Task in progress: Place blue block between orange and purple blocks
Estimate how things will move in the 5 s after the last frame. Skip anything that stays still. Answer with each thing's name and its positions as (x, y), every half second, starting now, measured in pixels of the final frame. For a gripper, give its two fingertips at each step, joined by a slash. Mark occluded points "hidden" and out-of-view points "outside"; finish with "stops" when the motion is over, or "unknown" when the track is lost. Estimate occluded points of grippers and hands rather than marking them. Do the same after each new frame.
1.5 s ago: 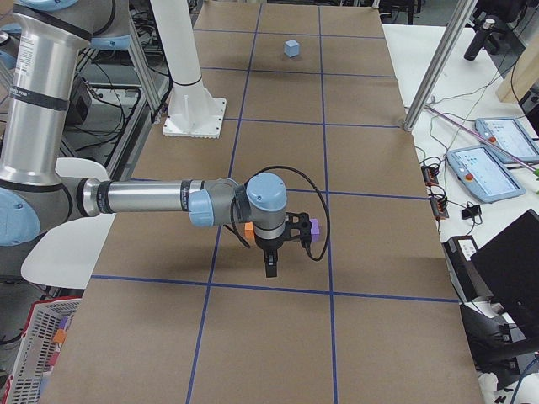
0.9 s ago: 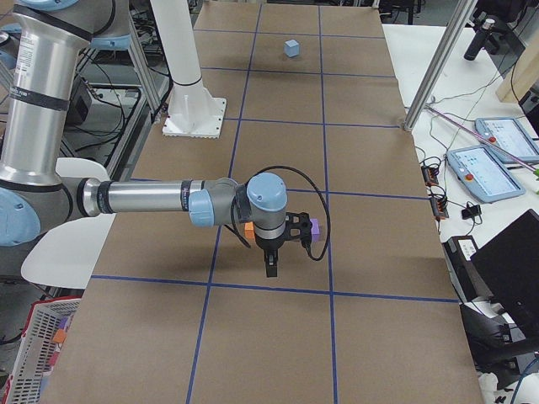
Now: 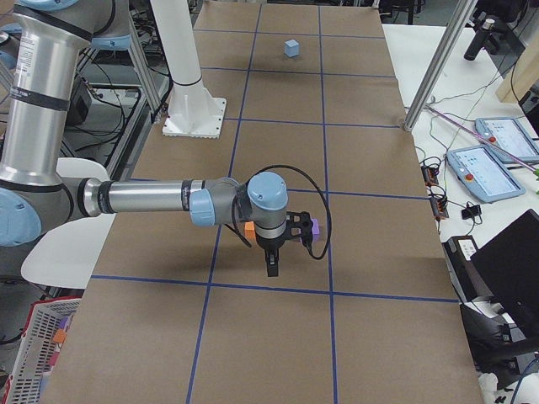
light blue block: (291, 48) (291, 48) (291, 48) (291, 48) (291, 48) (291, 48) (291, 50) (290, 52) (290, 77) (290, 101) (291, 115)
robot's left gripper: outside outside (305, 18)/(294, 22) (297, 31)/(285, 36) (295, 37)/(283, 42) (297, 43)/(285, 48) (295, 47)/(286, 51) (292, 52)/(286, 54) (293, 71)/(289, 74) (290, 102)/(287, 107) (294, 112)/(293, 120)

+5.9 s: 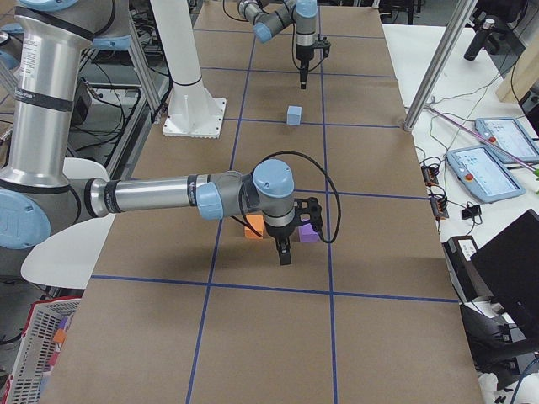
light blue block: (294, 115) hidden hidden hidden (294, 115) (294, 115) (294, 115) (294, 115) (299, 116) (304, 124) (299, 158)
robot's left gripper: (305, 81)/(304, 91) (322, 39)/(320, 49) (321, 7)/(316, 18) outside outside outside outside outside outside outside outside
robot's right gripper: (281, 233)/(285, 261) (292, 217)/(300, 243) (302, 175)/(312, 200) (304, 131)/(310, 151) (301, 104)/(303, 119) (300, 98)/(300, 110) (297, 104)/(296, 116) (294, 110)/(294, 122) (295, 113)/(295, 120) (308, 118)/(308, 127) (318, 150)/(320, 161)

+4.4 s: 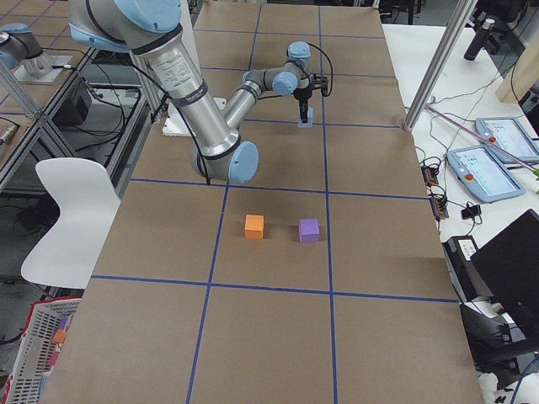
light blue block: (305, 117) (300, 151) (295, 186) (289, 218) (282, 225) (279, 228) (277, 230) (277, 230) (277, 230) hidden hidden
robot's right gripper: (305, 115)/(305, 124) (318, 141)/(320, 151) (305, 188)/(308, 200) (288, 213)/(290, 226) (282, 220)/(282, 233) (278, 223)/(278, 235) (278, 224)/(278, 237) (281, 214)/(281, 234) (288, 225)/(291, 249) (279, 257)/(283, 286) (270, 268)/(273, 298)

